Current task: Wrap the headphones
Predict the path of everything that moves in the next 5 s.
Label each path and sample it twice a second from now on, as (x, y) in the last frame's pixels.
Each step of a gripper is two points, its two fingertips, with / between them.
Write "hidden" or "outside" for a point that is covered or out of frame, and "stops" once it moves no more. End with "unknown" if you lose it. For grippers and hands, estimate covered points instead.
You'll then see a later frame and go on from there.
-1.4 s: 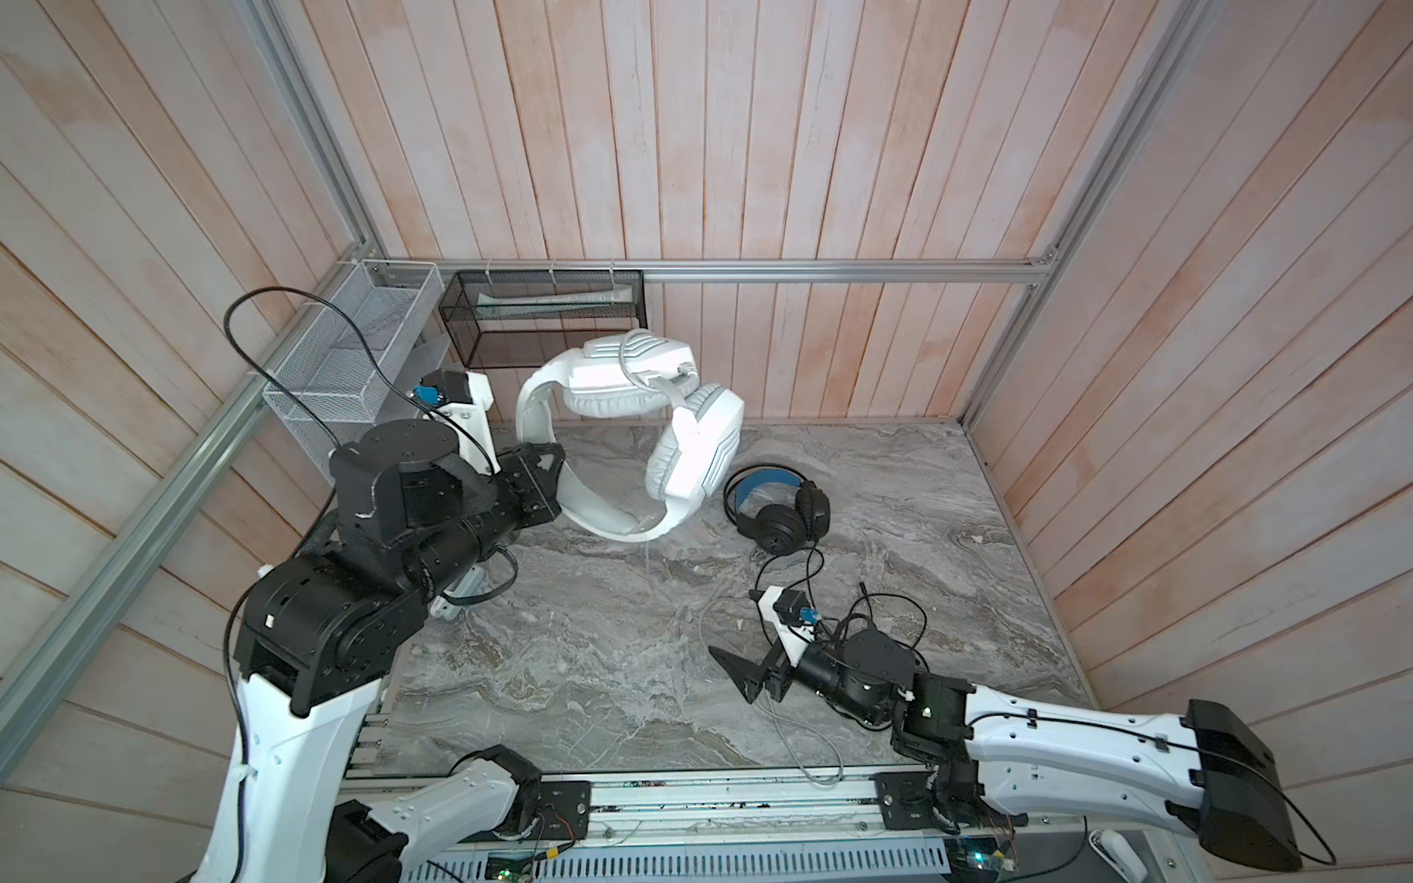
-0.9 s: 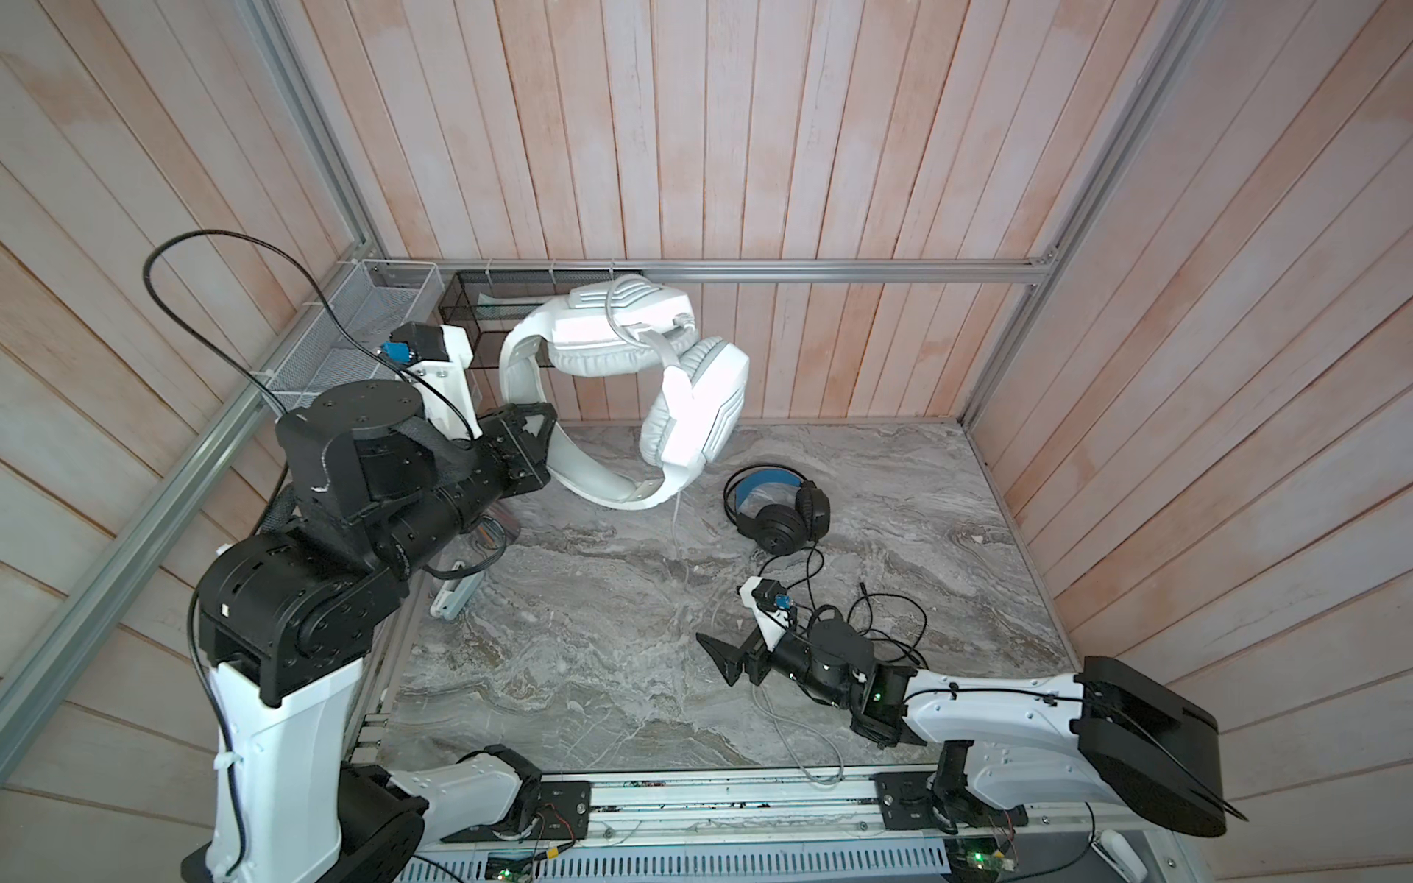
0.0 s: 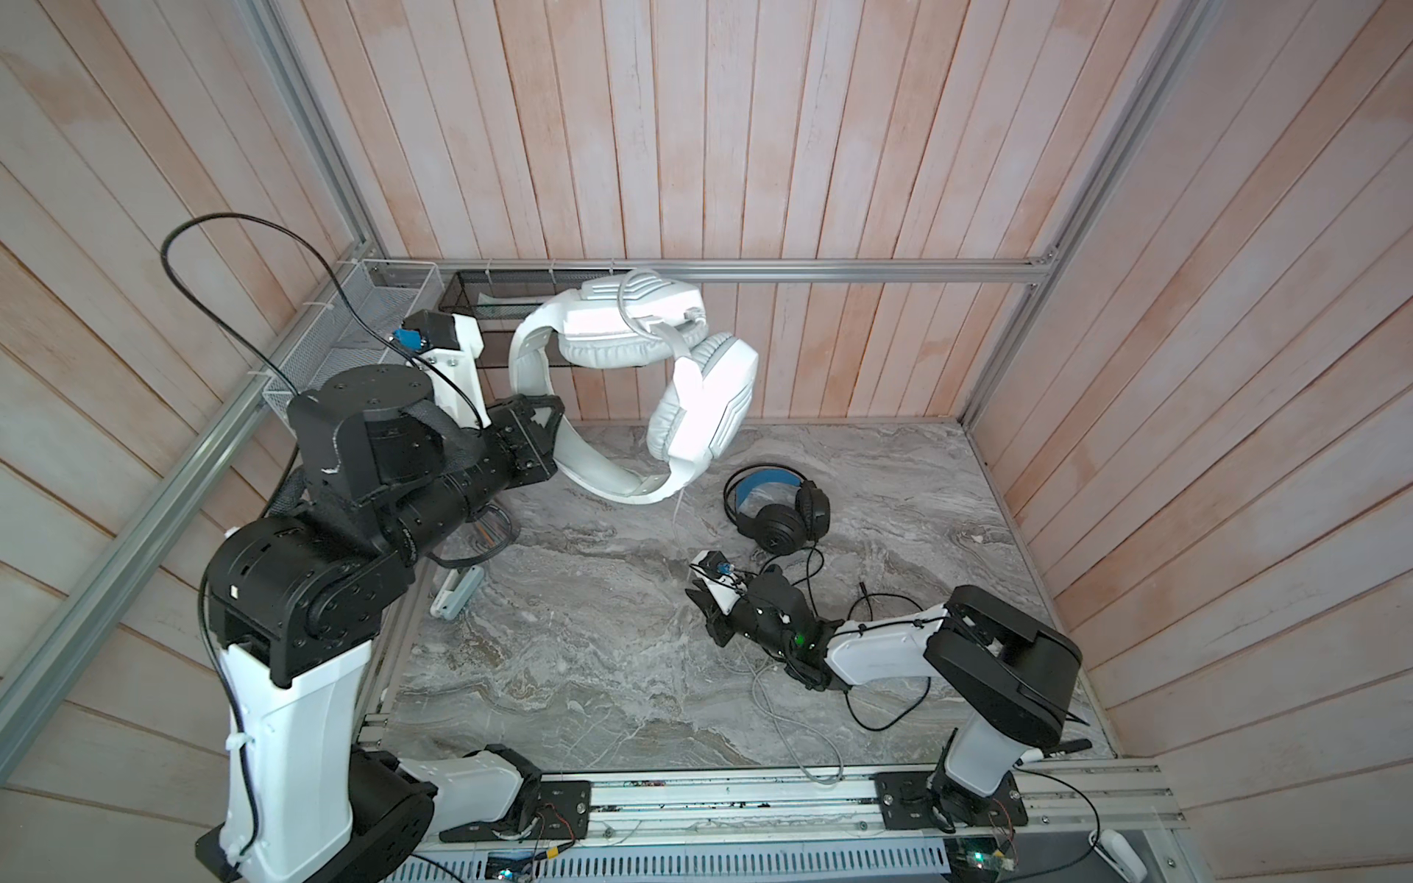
white headphones with cable: (638, 382) (655, 464) (672, 546) (688, 594) (716, 617) (733, 613) (729, 552) (708, 476) (679, 432) (640, 402) (626, 385)
left gripper: (563, 406)/(552, 426) (590, 466)/(578, 483) (617, 526)/(604, 541) (635, 566)/(620, 579) (653, 590)/(640, 606) (669, 586)/(656, 602) (664, 539)/(648, 556) (637, 475)/(622, 496) (596, 440)/(585, 462) (552, 416)/(542, 440) (538, 397)/(526, 423)
right gripper: (687, 589)/(711, 627) (704, 585)/(722, 612) (721, 580)/(732, 597) (731, 559)/(739, 570) (731, 483)/(736, 496) (731, 495)/(735, 509) (759, 526)/(766, 541) (741, 579)/(758, 606) (728, 600)/(754, 630) (723, 608)/(755, 643) (701, 608)/(739, 645)

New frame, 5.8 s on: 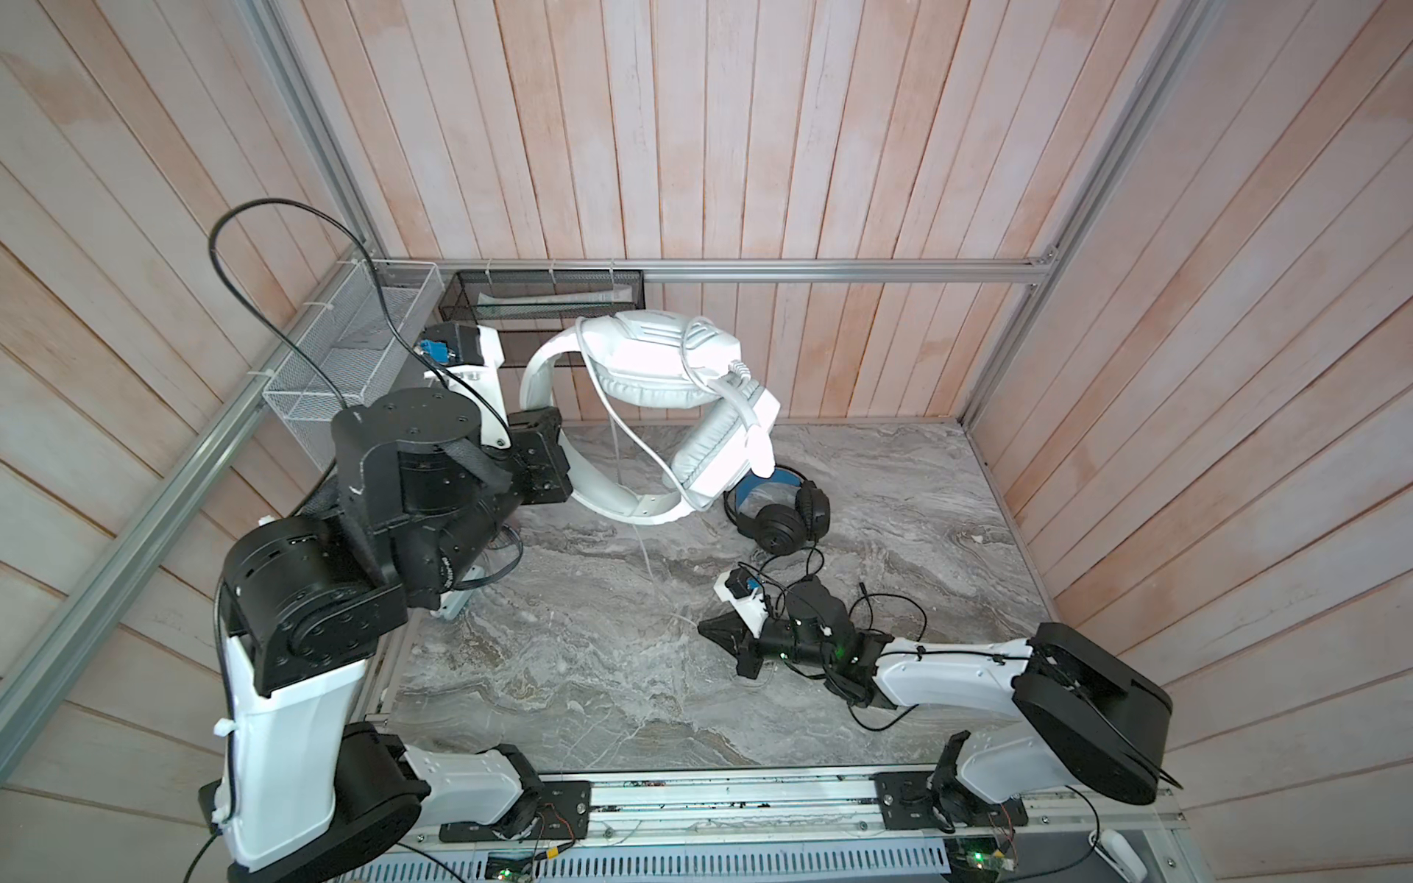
white headphones with cable: (654, 411) (626, 414) (640, 484) (650, 521) (668, 558) (687, 596) (689, 603) (680, 600) (681, 549) (681, 497) (682, 446)
left gripper: (563, 419)/(550, 441) (549, 431)/(534, 445) (576, 477)/(561, 488) (600, 503)/(584, 514) (628, 535)/(613, 547) (658, 570)/(642, 583) (649, 581)/(634, 594) (656, 578)/(640, 592) (632, 532)/(617, 547) (609, 486)/(595, 502) (585, 439)/(572, 457)
right gripper: (698, 627)/(706, 634) (717, 654)/(722, 661) (743, 614)/(745, 620) (721, 599)/(724, 608) (727, 567)/(730, 576) (737, 532)/(742, 541) (729, 534)/(733, 543) (731, 616)/(735, 623) (726, 618)/(741, 636) (722, 620)/(747, 650) (718, 623)/(753, 664)

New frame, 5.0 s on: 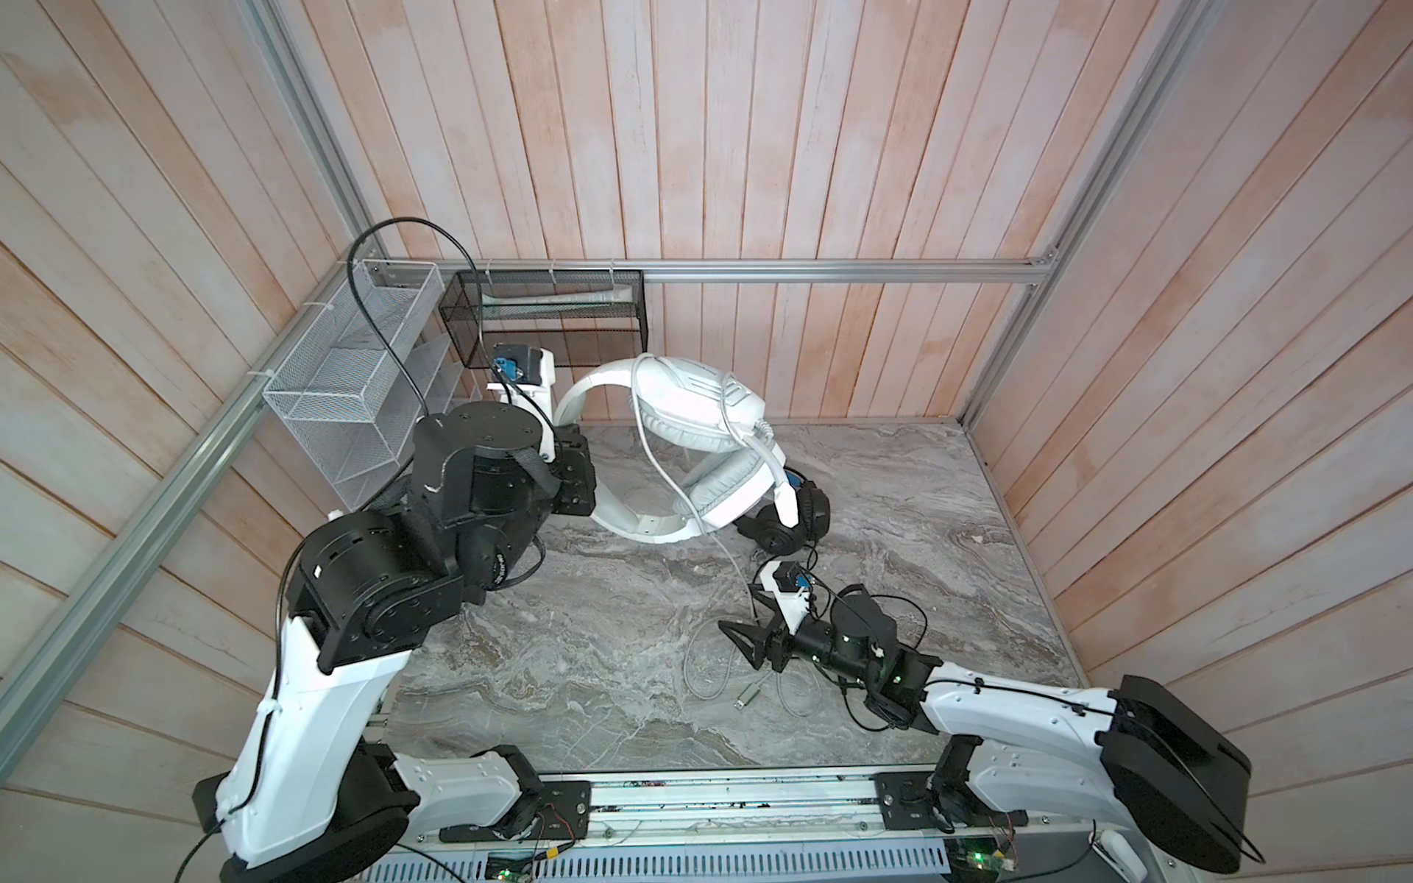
white headphones with cable: (682, 446) (680, 440) (675, 434) (656, 473) (667, 537) (689, 599) (700, 616) (706, 620) (703, 618) (707, 615) (719, 621)
left gripper: (585, 439)/(572, 457) (585, 434)/(572, 451) (587, 433)/(572, 449) (610, 454)/(595, 468) (637, 513)/(622, 527) (660, 579)/(645, 592) (656, 596)/(641, 610) (645, 601)/(632, 617) (635, 604)/(622, 620) (635, 598)/(622, 615) (646, 578)/(631, 600)
right gripper: (718, 623)/(753, 664) (725, 628)/(756, 664) (710, 647)/(722, 659) (680, 683)/(687, 690) (700, 653)/(707, 661) (737, 607)/(743, 616) (732, 555)/(739, 563) (720, 513)/(726, 520) (720, 518)/(726, 524) (720, 529)/(726, 536) (725, 539)/(733, 547)

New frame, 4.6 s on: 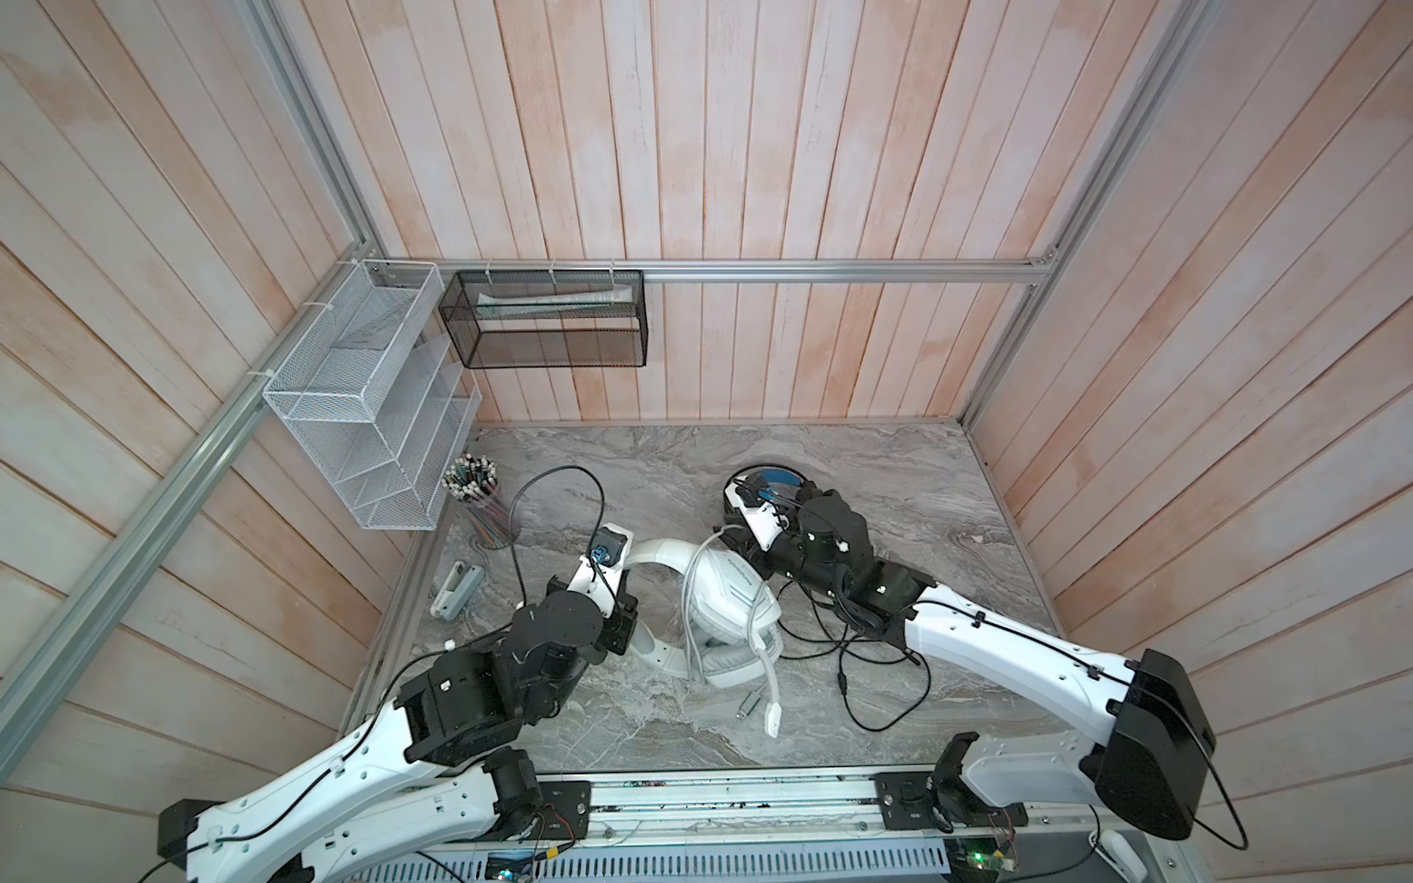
white headphones with cable: (709, 614) (722, 623) (722, 554) (720, 506) (726, 457) (721, 442) (692, 415) (651, 408) (668, 512) (701, 584) (724, 607)
left gripper: (636, 596)/(623, 614) (649, 574)/(634, 596) (636, 525)/(623, 547) (620, 481)/(609, 503) (623, 433)/(612, 457) (616, 417)/(605, 442) (597, 401)/(585, 422) (583, 405)/(567, 420) (632, 489)/(616, 502) (682, 567)/(667, 580) (682, 597)/(669, 610)
right gripper: (720, 532)/(726, 539) (726, 541)/(735, 550) (751, 592)/(764, 614) (726, 618)/(762, 662) (709, 614)/(744, 656) (705, 604)/(723, 625) (703, 621)/(710, 627) (703, 675)/(710, 682) (725, 635)/(732, 642) (764, 595)/(770, 604) (771, 519)/(778, 527)

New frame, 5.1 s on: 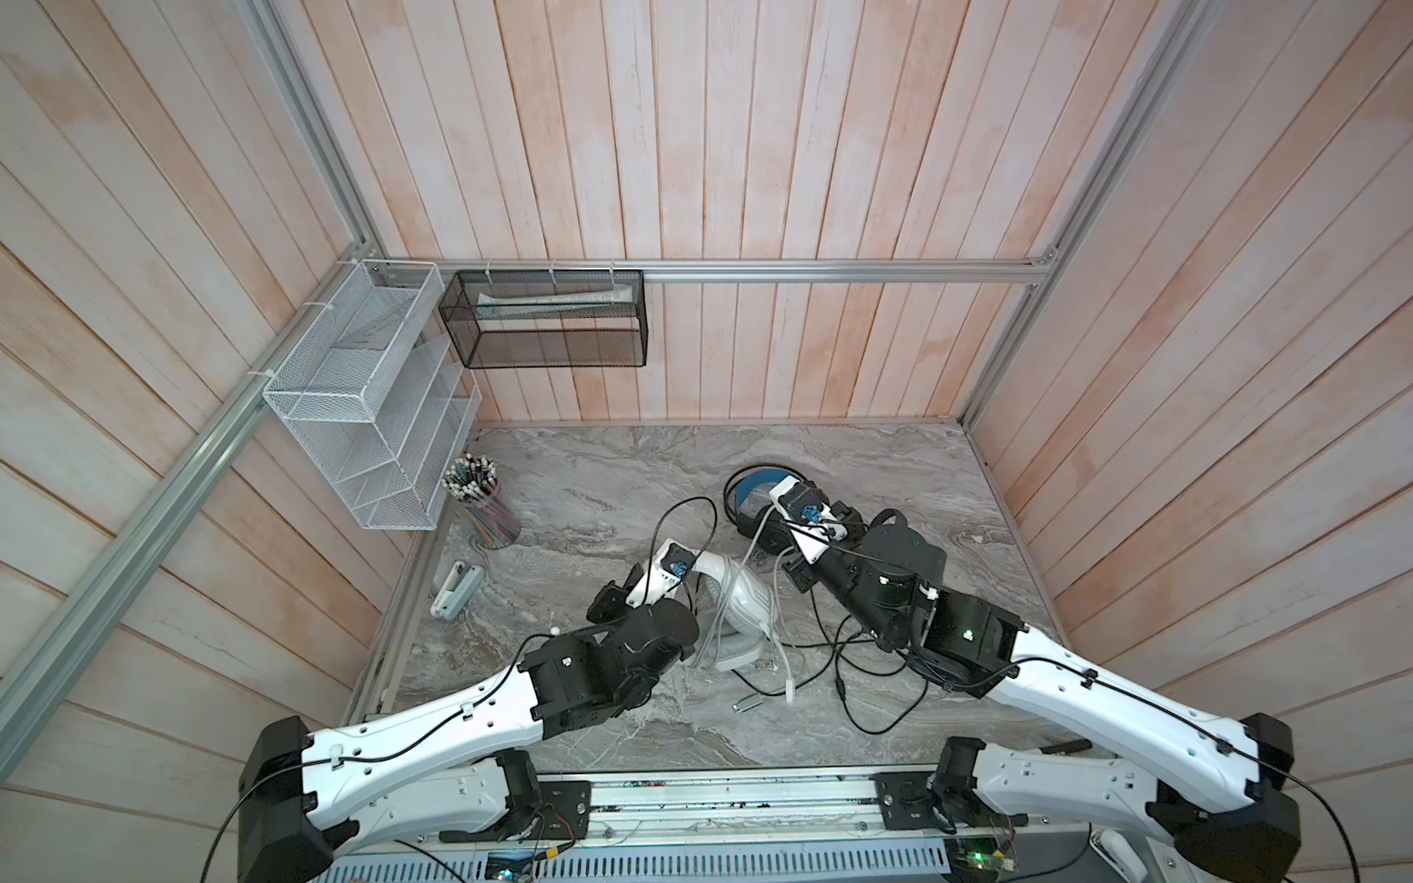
white headphones with cable: (729, 611) (726, 610) (720, 613) (714, 608) (715, 589) (715, 556) (713, 523) (711, 514) (710, 513) (708, 509) (695, 493)
left gripper: (682, 603)/(669, 616) (677, 601)/(664, 615) (665, 603)/(652, 617) (647, 590)/(634, 607) (632, 558)/(619, 579) (624, 520)/(609, 543) (616, 492)/(602, 516) (614, 486)/(601, 510) (613, 485)/(600, 509) (611, 482)/(598, 506) (602, 470)/(589, 494)
right gripper: (773, 503)/(779, 512) (758, 487)/(764, 496) (739, 494)/(745, 502) (725, 508)/(732, 518) (728, 515)/(737, 526) (741, 548)/(752, 563) (735, 591)/(761, 622) (720, 610)/(756, 649) (710, 615)/(747, 652) (705, 620)/(736, 649) (706, 617)/(718, 629)

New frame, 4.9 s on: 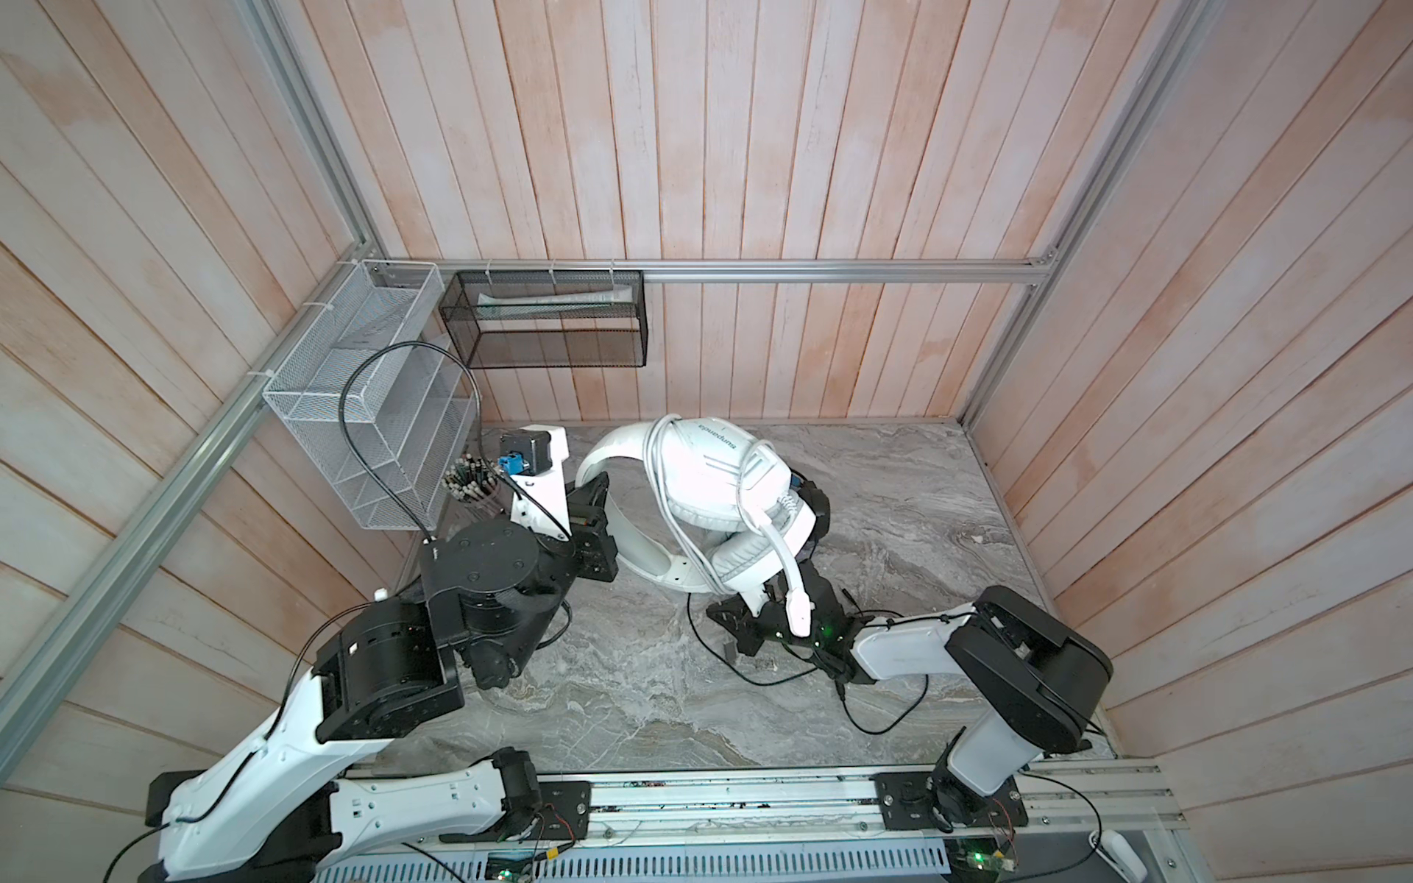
white headphones with cable: (704, 503) (660, 450) (645, 478) (671, 540) (713, 596) (720, 621) (715, 623) stops
left gripper: (609, 477)/(596, 501) (572, 444)/(561, 466) (581, 468)/(566, 482) (636, 521)/(620, 534) (673, 574)/(659, 588) (656, 601)/(643, 617) (646, 603)/(633, 618) (636, 605)/(622, 620) (631, 597)/(618, 614) (628, 587)/(614, 607) (625, 578)/(612, 600)
right gripper: (706, 609)/(720, 623) (704, 647)/(713, 656) (684, 674)/(691, 681) (710, 624)/(717, 631) (737, 570)/(744, 579) (737, 531)/(743, 540) (730, 528)/(737, 537) (723, 526)/(730, 535) (723, 532)/(731, 541) (725, 541)/(733, 549) (726, 547)/(735, 556)

